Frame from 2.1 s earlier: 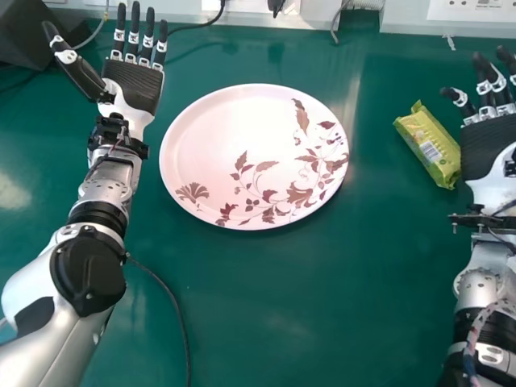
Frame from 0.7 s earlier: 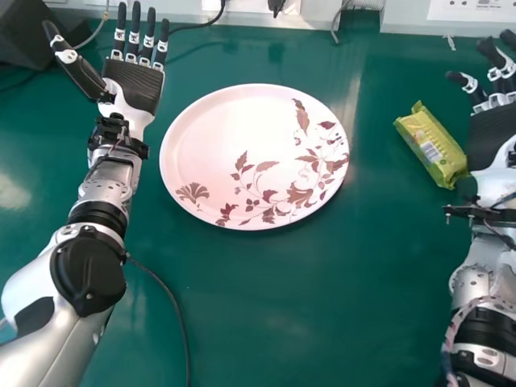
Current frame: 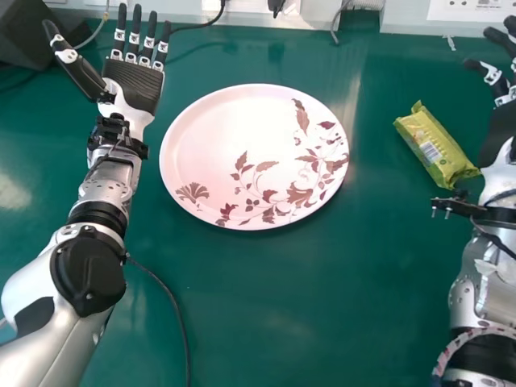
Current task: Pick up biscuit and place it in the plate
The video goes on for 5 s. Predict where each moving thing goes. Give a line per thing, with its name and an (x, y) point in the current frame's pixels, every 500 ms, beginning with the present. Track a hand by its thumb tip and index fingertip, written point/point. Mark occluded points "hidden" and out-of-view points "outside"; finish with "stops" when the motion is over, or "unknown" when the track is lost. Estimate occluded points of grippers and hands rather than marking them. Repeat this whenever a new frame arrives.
left robot hand: (46, 23)/(123, 5) (45, 22)/(122, 4) (44, 20)/(121, 2) (41, 18)/(119, 1) (38, 17)/(117, 0) (40, 17)/(118, 0) (41, 17)/(119, 0) (42, 16)/(120, 0) (36, 15)/(115, 0) (32, 13)/(113, 0) (28, 9)/(112, 0)
right robot hand: (514, 52)/(514, 12) (514, 39)/(514, 7) (514, 29)/(514, 10) (514, 25)/(504, 13) (513, 24)/(489, 15) (470, 40)/(462, 34) (442, 54)/(449, 50) (428, 65)/(446, 62) (415, 64)/(441, 58) (393, 72)/(447, 53) (390, 75)/(446, 53)

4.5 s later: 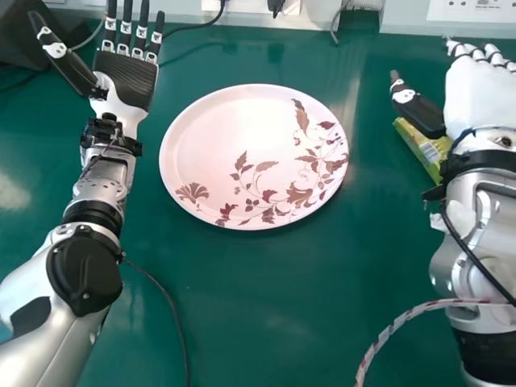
left robot hand: (32, 13)/(113, 0) (28, 9)/(112, 0) (24, 4)/(110, 0) (21, 1)/(109, 0) (20, 1)/(108, 0) (17, 0)/(106, 0) (13, 0)/(102, 0) (10, 0)/(98, 0) (6, 0)/(94, 0) (1, 0)/(88, 0) (0, 0)/(79, 0)
right robot hand: (393, 72)/(447, 53) (390, 75)/(446, 53) (386, 78)/(446, 52) (384, 85)/(444, 59) (385, 98)/(439, 75) (385, 106)/(437, 86) (388, 120)/(436, 103) (387, 132)/(435, 115) (389, 136)/(438, 119) stops

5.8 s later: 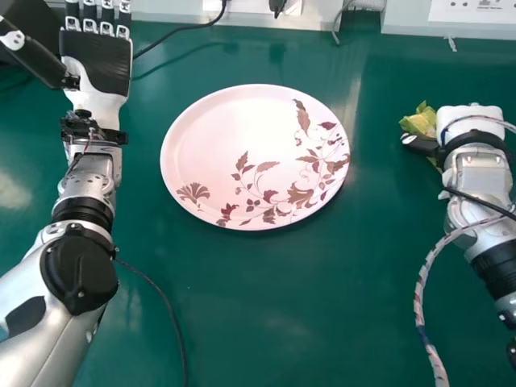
yellow-green biscuit packet: (440, 145) (440, 147) (440, 146) (440, 144) (438, 146) (433, 142) (430, 133) (429, 128) (428, 122) (424, 117) (410, 116)
left robot hand: (0, 0)/(70, 0) (0, 8)/(65, 0) (0, 16)/(65, 0) (0, 22)/(68, 0) (0, 26)/(67, 0) (0, 25)/(61, 0) (4, 26)/(85, 0) (10, 24)/(89, 0) (13, 23)/(92, 0) (16, 19)/(95, 0) (13, 16)/(95, 0)
right robot hand: (401, 137)/(439, 120) (401, 139)/(438, 122) (401, 138)/(437, 121) (401, 135)/(437, 119) (400, 137)/(436, 121) (394, 132)/(432, 115) (390, 120)/(429, 105) (388, 116)/(427, 99) (386, 109)/(427, 92) (379, 103)/(422, 86) (365, 101)/(408, 82)

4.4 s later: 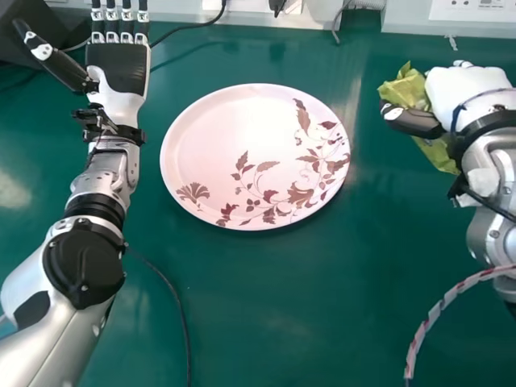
yellow-green biscuit packet: (427, 118) (413, 116) (399, 113) (383, 109) (366, 104) (351, 102) (336, 103) (322, 107) (309, 113) (296, 120) (287, 132)
left robot hand: (16, 20)/(95, 0) (13, 17)/(95, 0) (11, 13)/(94, 0) (11, 12)/(93, 0) (10, 11)/(92, 0) (11, 9)/(92, 0) (14, 7)/(94, 0) (14, 4)/(97, 0) (16, 3)/(98, 0) stops
right robot hand: (382, 103)/(425, 86) (368, 101)/(411, 83) (354, 99)/(397, 79) (338, 95)/(380, 74) (322, 90)/(363, 68) (307, 90)/(347, 67) (292, 91)/(330, 69) (279, 97)/(316, 74) (267, 104)/(301, 81) (256, 113)/(287, 90) (249, 128)/(276, 104)

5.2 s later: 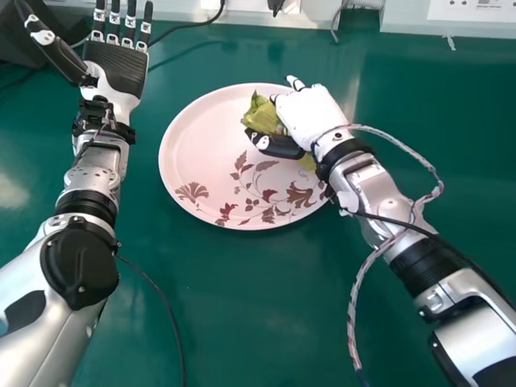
left robot hand: (19, 2)/(101, 0) (19, 1)/(102, 0) (19, 0)/(101, 0) (24, 0)/(109, 0) (24, 0)/(111, 0) (15, 0)/(103, 0) (11, 0)/(98, 0) (11, 0)/(98, 0) (14, 0)/(100, 0) (17, 0)/(102, 0) (18, 0)/(104, 0)
right robot hand: (247, 131)/(274, 106) (247, 132)/(272, 107) (245, 137)/(270, 111) (245, 135)/(270, 110) (246, 136)/(271, 111) (245, 139)/(271, 111) (240, 147)/(274, 111) (239, 149)/(275, 112) (242, 143)/(277, 116) (243, 142)/(280, 114) (244, 137)/(281, 109)

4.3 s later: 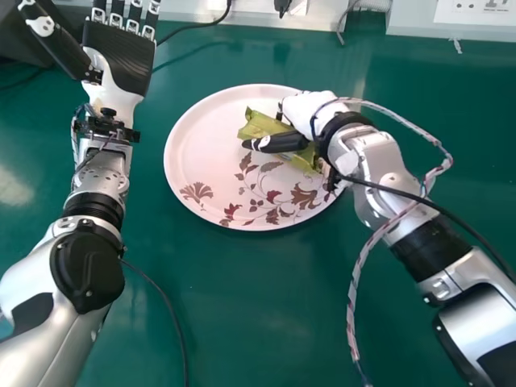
right robot hand: (243, 143)/(279, 116) (243, 139)/(281, 111) (244, 135)/(282, 106) (245, 131)/(284, 101) (245, 125)/(282, 88) (246, 119)/(281, 74) (254, 112)/(288, 54) (264, 101)/(300, 35) (279, 90)/(314, 22) (299, 79)/(331, 14) (326, 63)/(351, 0)

